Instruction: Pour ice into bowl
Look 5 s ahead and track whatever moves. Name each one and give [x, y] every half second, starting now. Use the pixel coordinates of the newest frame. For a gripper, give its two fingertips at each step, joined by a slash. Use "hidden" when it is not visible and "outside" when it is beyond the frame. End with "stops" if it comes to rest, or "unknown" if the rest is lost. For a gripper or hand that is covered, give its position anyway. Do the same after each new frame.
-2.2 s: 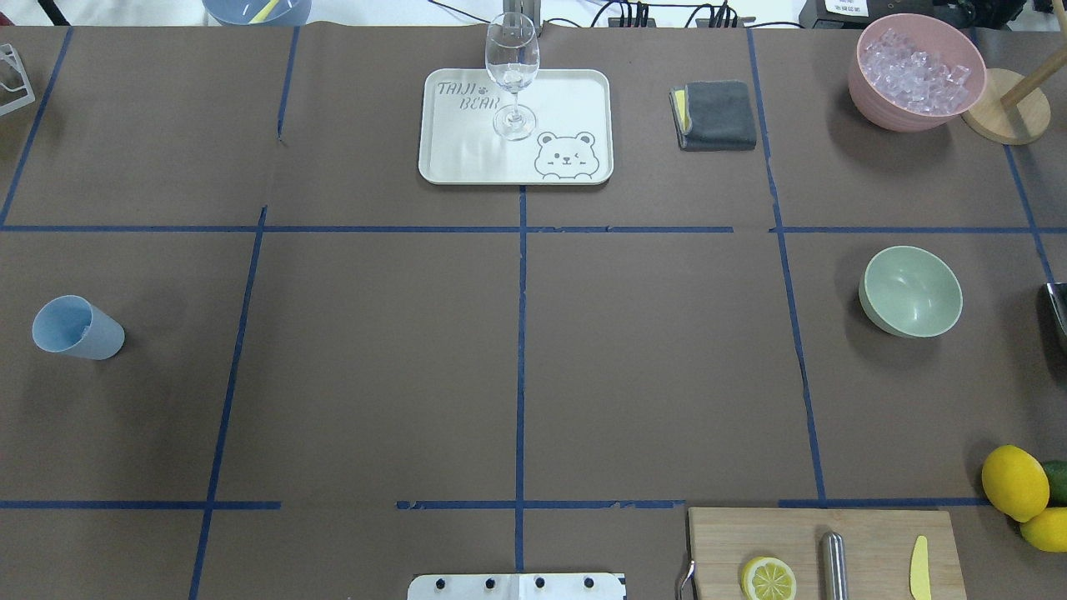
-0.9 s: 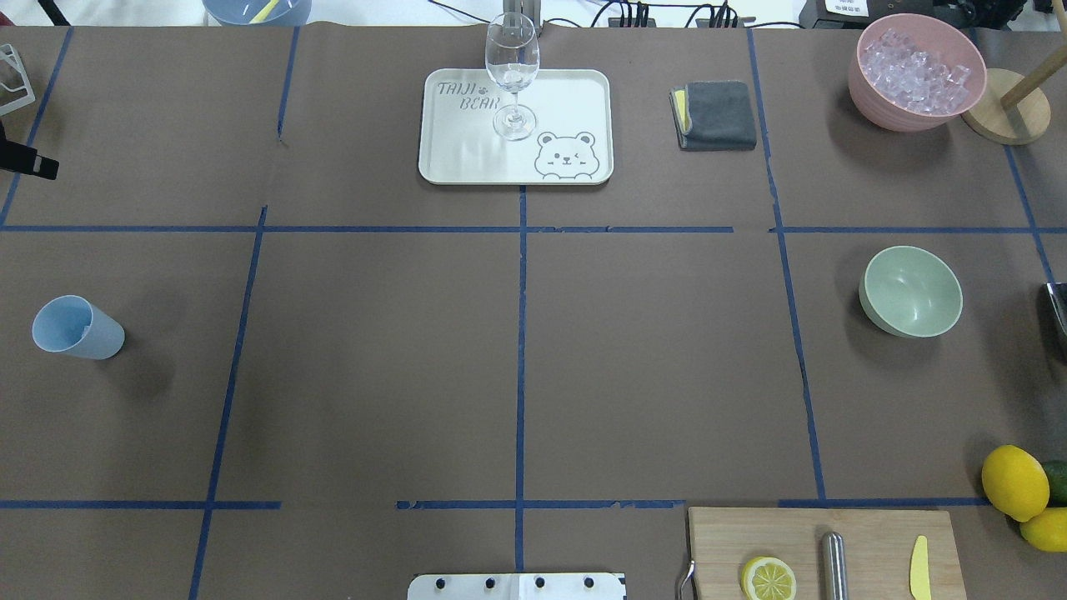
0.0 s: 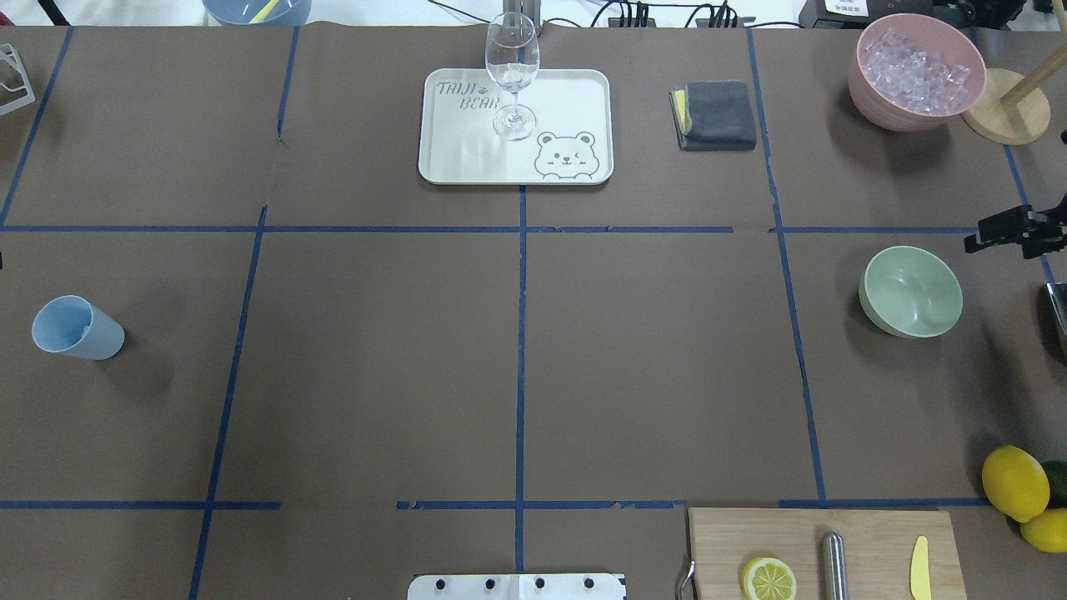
green bowl: [910, 292] [906, 294] [901, 296] [882, 297] [745, 282] [608, 267] [501, 275] [423, 305] [381, 331] [387, 327] [394, 317]
robot's left gripper: outside outside outside outside/[18, 288] outside/[43, 329] [23, 374]/[91, 371] [50, 358]/[111, 355] [41, 351]/[104, 348] [41, 348]/[104, 345] [42, 344]/[105, 341] [40, 332]/[103, 327]
robot's right gripper: [966, 247]/[1021, 253] [920, 285]/[974, 288] [932, 301]/[953, 302] [925, 301]/[927, 302] [850, 255]/[853, 255] [657, 256]/[660, 257] [534, 295]/[537, 296] [466, 323]/[469, 324] [431, 344]/[434, 345] [437, 336]/[440, 337] [439, 328]/[445, 329]

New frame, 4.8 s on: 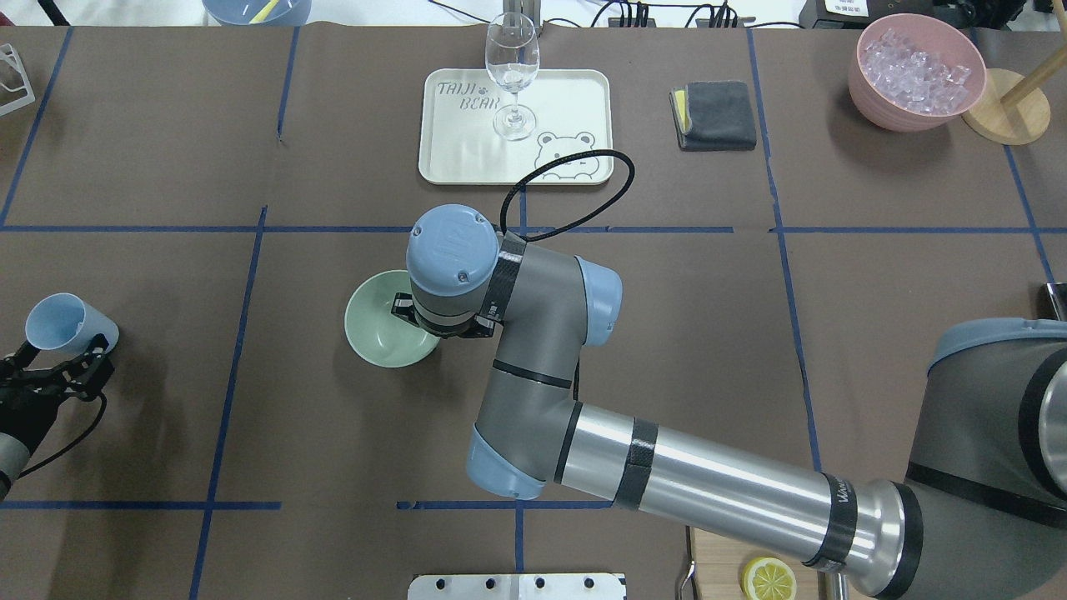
light blue cup: [72, 325] [67, 317] [97, 281] [127, 244] [162, 217] [211, 222] [244, 257] [276, 267] [321, 280] [321, 285] [316, 288]
small batch of ice cubes: hidden hidden hidden hidden hidden [219, 232] [248, 267] [278, 277] [324, 292] [331, 295] [333, 296]
robot's left gripper: [39, 339]/[102, 336] [37, 324]/[100, 319] [47, 291]/[97, 289] [81, 226]/[133, 233] [156, 202]/[206, 216] [195, 210]/[247, 227] [229, 243]/[282, 260] [247, 248]/[299, 267] [291, 261]/[333, 285] [321, 277]/[349, 306] [309, 264]/[331, 293]
robot's right gripper: [440, 330]/[443, 330] [428, 324]/[454, 330] [409, 307]/[470, 324] [450, 272]/[512, 293] [559, 273]/[619, 291] [578, 276]/[639, 293] stops

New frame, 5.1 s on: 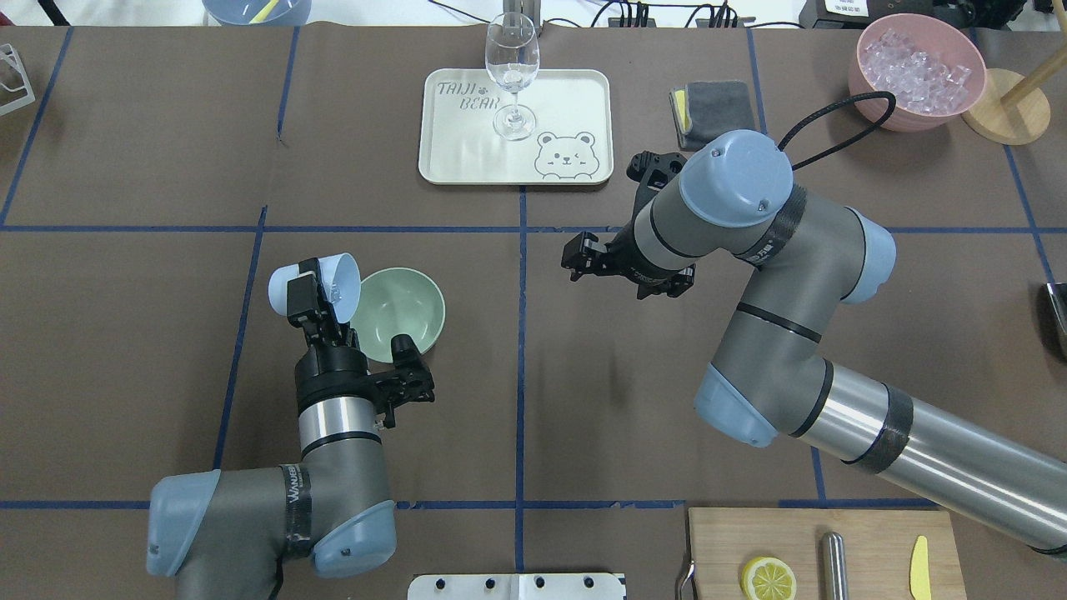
light blue cup: [315, 288] [312, 277] [312, 269] [312, 264] [310, 263] [297, 258] [270, 259] [248, 268] [214, 269] [140, 272] [102, 272]
small batch of ice cubes: [333, 297] hidden [362, 292] [387, 314] [402, 323] stops
robot's left gripper: [309, 262]/[330, 291] [313, 250]/[324, 280] [321, 242]/[317, 271] [325, 238]/[314, 265] [322, 239]/[309, 265] [314, 230]/[307, 259] [263, 226]/[271, 257] [249, 248]/[270, 283] [197, 236]/[231, 275] [113, 257]/[160, 287] [42, 268]/[92, 281]
robot's right gripper: [575, 275]/[636, 291] [573, 273]/[634, 289] [573, 273]/[634, 289] [574, 273]/[635, 289] [573, 273]/[634, 289] [572, 272]/[633, 289] [571, 273]/[632, 290] [570, 274]/[631, 291] [569, 274]/[629, 291] [565, 273]/[626, 290] [514, 276]/[577, 292]

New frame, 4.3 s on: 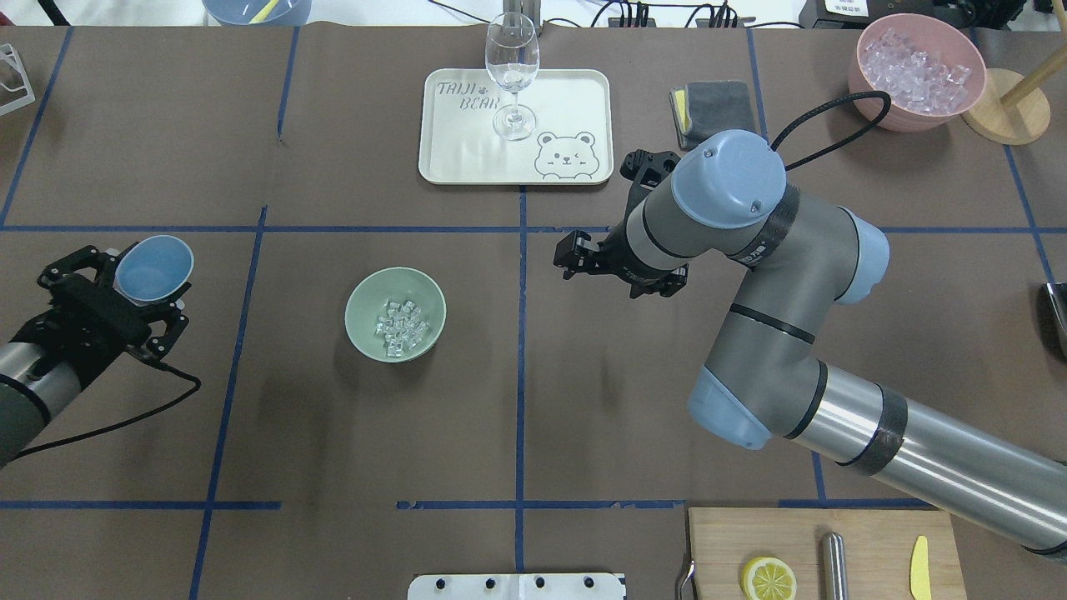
light blue cup: [153, 272] [115, 272] [76, 272] [42, 272] [60, 276] [72, 287] [83, 304] [95, 315] stops
green bowl: [394, 315] [394, 315] [394, 315] [394, 315] [394, 315] [386, 310] [380, 285] [395, 263] [469, 261] [544, 259] [625, 259]
small batch of ice cubes: [400, 325] [400, 327] [400, 328] [400, 331] [399, 332] [389, 325] [382, 300] [397, 280] [468, 278] [540, 275] [617, 276]
robot's left gripper: [142, 248]/[186, 282] [60, 268]/[110, 287] [13, 267]/[61, 271] [25, 265]/[72, 264] [46, 270]/[92, 269] [56, 278]/[103, 278] [70, 294]/[117, 295] [62, 302]/[126, 305] [58, 302]/[124, 308] [36, 288]/[106, 299] outside/[71, 252]
robot's right gripper: [568, 273]/[629, 290] [540, 272]/[603, 288] [452, 294]/[514, 309] [412, 317]/[474, 331] [426, 327]/[460, 334] [433, 322]/[436, 323] [429, 297]/[432, 298] [441, 275]/[444, 276] [492, 264]/[495, 264] [555, 266]/[558, 266] [667, 260]/[670, 260]

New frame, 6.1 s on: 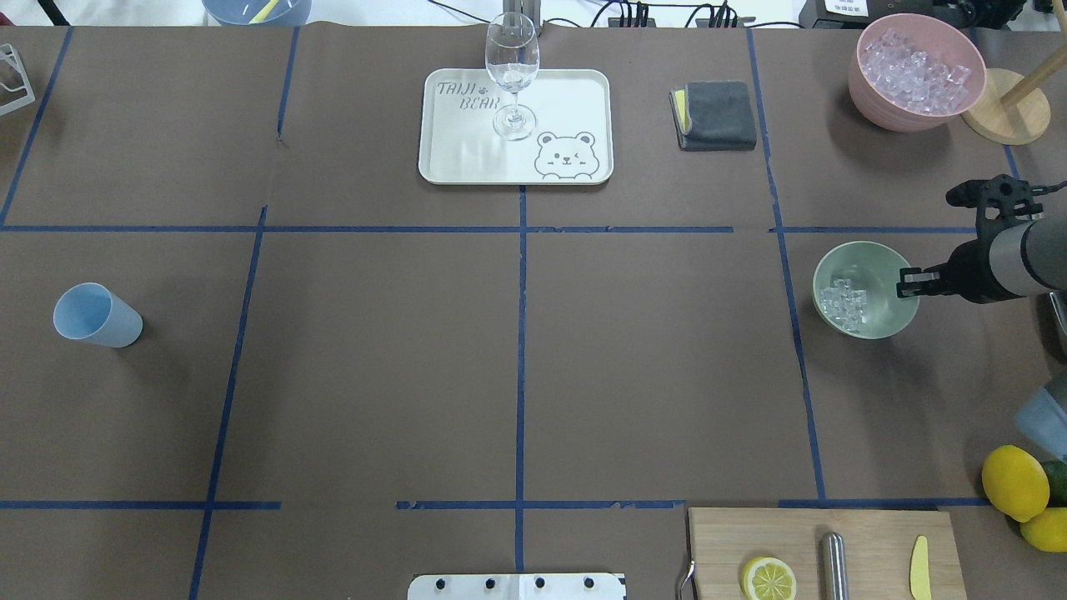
green bowl: [865, 290] [908, 304] [940, 315] stops
small batch of ice cubes: [842, 303] [884, 314] [915, 322] stops
robot's right gripper: [901, 291]/[904, 291] [959, 318]/[962, 318] [976, 310]/[1000, 314] [1011, 296]/outside outside outside outside outside outside stops

